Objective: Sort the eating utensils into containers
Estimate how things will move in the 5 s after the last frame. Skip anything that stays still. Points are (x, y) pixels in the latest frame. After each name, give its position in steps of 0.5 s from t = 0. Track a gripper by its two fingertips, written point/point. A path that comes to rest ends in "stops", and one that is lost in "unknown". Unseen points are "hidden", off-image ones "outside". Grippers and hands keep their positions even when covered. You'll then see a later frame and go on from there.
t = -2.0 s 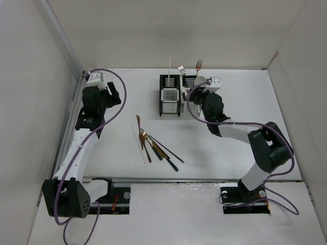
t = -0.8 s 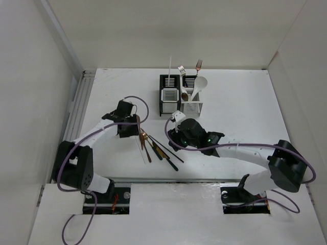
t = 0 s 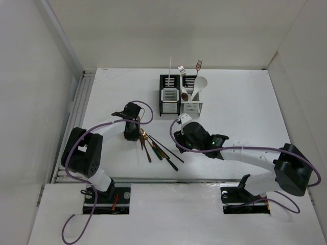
white chopstick: (136, 146) (133, 137) (140, 52) (154, 59) (167, 66) (171, 73) (175, 75) stops
white chopstick: (169, 72) (169, 72) (169, 72) (169, 72) (169, 72) (171, 73) (175, 74) stops
robot's left gripper: (136, 140)/(137, 140) (133, 128)/(134, 128) (141, 47)/(142, 47) (169, 55)/(170, 55) (169, 67)/(170, 67) (160, 69)/(167, 70) (104, 73)/(114, 71) (88, 107)/(101, 103) (86, 108)/(98, 103) (86, 107)/(99, 103) (87, 104)/(100, 100)
robot's right gripper: (176, 145)/(183, 141) (180, 141)/(187, 137) (179, 132)/(185, 128) (184, 124)/(190, 121) (190, 122)/(196, 119) (185, 132)/(195, 124) (173, 150)/(177, 143) (171, 156)/(175, 150) (167, 151)/(169, 147) (165, 147)/(165, 147) (163, 124)/(163, 124)

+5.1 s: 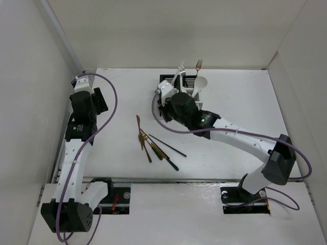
black chopstick: (168, 145) (168, 145) (168, 145) (168, 145) (169, 145) (169, 142) (160, 107) (165, 57) (167, 59) (169, 62) hidden
robot's left gripper: (88, 103)/(101, 100) (96, 96)/(108, 94) (98, 98)/(110, 96) (96, 101)/(109, 99) stops
robot's right gripper: (160, 107)/(160, 107) (159, 112)/(165, 103) (173, 150)/(177, 142) (170, 149)/(172, 146) (171, 146)/(171, 146) (172, 144)/(172, 144) (160, 108)/(160, 108) (164, 65)/(164, 65) (168, 64)/(168, 64) (168, 71)/(171, 70) (161, 72)/(173, 67)

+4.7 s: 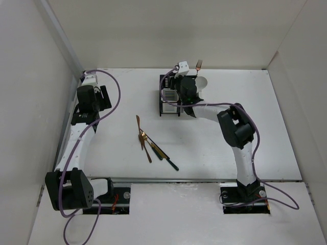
black chopstick: (155, 143) (155, 143) (155, 143) (155, 143) (157, 142) (163, 140) (169, 141) (169, 143) (168, 144) (170, 140) (168, 102)
robot's left gripper: (94, 101)/(107, 99) (94, 98)/(107, 96) (93, 107)/(106, 103) (92, 113)/(106, 108) (90, 114)/(104, 109) stops
robot's right gripper: (168, 75)/(173, 73) (148, 81)/(157, 72) (155, 145)/(156, 144) (148, 140)/(149, 138) (151, 138)/(151, 138) (163, 136)/(164, 135) (165, 141)/(168, 139) (165, 144)/(167, 142) (168, 144)/(168, 144) (173, 146)/(173, 146) (163, 114)/(163, 114)

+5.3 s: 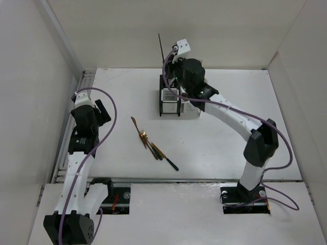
black chopstick: (163, 58) (165, 60) (168, 66) (162, 76) stops
gold knife with dark green handle: (166, 156) (166, 156) (166, 156) (166, 156) (166, 156) (166, 156) (162, 158) (167, 116) (182, 62) (171, 74) (164, 84)
copper knife: (138, 133) (138, 133) (138, 133) (138, 133) (138, 133) (138, 133) (139, 133) (141, 133) (143, 133) (144, 135) (145, 135)
copper fork: (149, 146) (149, 146) (149, 146) (149, 146) (149, 146) (149, 146) (142, 152) (139, 153) stops
robot's left gripper: (90, 116)/(104, 111) (91, 115)/(104, 110) (88, 112)/(101, 107) (87, 109)/(101, 104) (89, 112)/(103, 106) (90, 116)/(104, 110) (89, 117)/(103, 111) (90, 116)/(104, 110) (94, 110)/(108, 106) (92, 108)/(105, 104) (92, 108)/(106, 104)
robot's right gripper: (163, 61)/(163, 61) (165, 60)/(165, 60) (169, 67)/(171, 67) (167, 68)/(180, 65) (149, 125)/(152, 120) (164, 167)/(170, 160) (166, 160)/(166, 160) (172, 126)/(172, 126) (187, 63)/(187, 63) (170, 79)/(170, 79) (163, 90)/(163, 90)

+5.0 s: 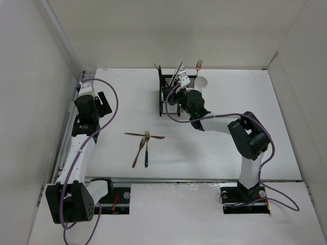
gold knife with dark green handle: (163, 85) (168, 91) (173, 91) stops
copper knife: (145, 135) (145, 135) (145, 135) (144, 134) (144, 134) (144, 132) (141, 128) (134, 122) (154, 77) (169, 70) (175, 78)
robot's left gripper: (92, 108)/(106, 104) (95, 107)/(108, 104) (117, 119)/(126, 132) (134, 129)/(138, 140) (137, 130)/(139, 137) (141, 133)/(141, 134) (137, 130)/(138, 131) (132, 124)/(133, 125) (147, 82)/(148, 83) (167, 74)/(167, 75) (172, 82)/(173, 83)
robot's right gripper: (163, 90)/(163, 90) (161, 96)/(169, 92) (159, 93)/(170, 86) (165, 117)/(175, 107) (174, 117)/(185, 108) (179, 116)/(191, 108) (185, 114)/(198, 107) (188, 114)/(202, 107) (189, 114)/(203, 108) (195, 101)/(209, 95) (201, 99)/(216, 93)

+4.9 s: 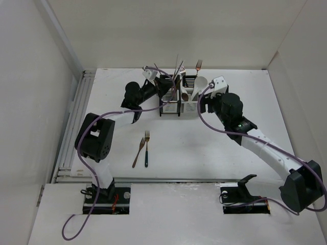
copper knife: (175, 75) (175, 89) stops
gold fork with dark green handle: (147, 149) (147, 149) (147, 149) (147, 149) (147, 149) (145, 149) (161, 140) (175, 81) (186, 56) (186, 57) (202, 47)
robot's left gripper: (173, 81)/(173, 82) (172, 88)/(173, 89) (157, 79)/(169, 86) (107, 84)/(124, 82) (83, 108)/(103, 102) (79, 113)/(100, 105) (78, 115)/(99, 107) (87, 108)/(108, 103) (102, 96)/(122, 95) (100, 94)/(120, 91) (103, 91)/(121, 89)
robot's right gripper: (199, 98)/(214, 93) (207, 99)/(221, 94) (202, 102)/(216, 96) (162, 130)/(174, 123) (140, 157)/(152, 151) (147, 156)/(147, 156) (168, 153)/(168, 153) (185, 74)/(186, 74) (185, 64)/(185, 64) (187, 62)/(187, 62) (203, 52)/(204, 51)

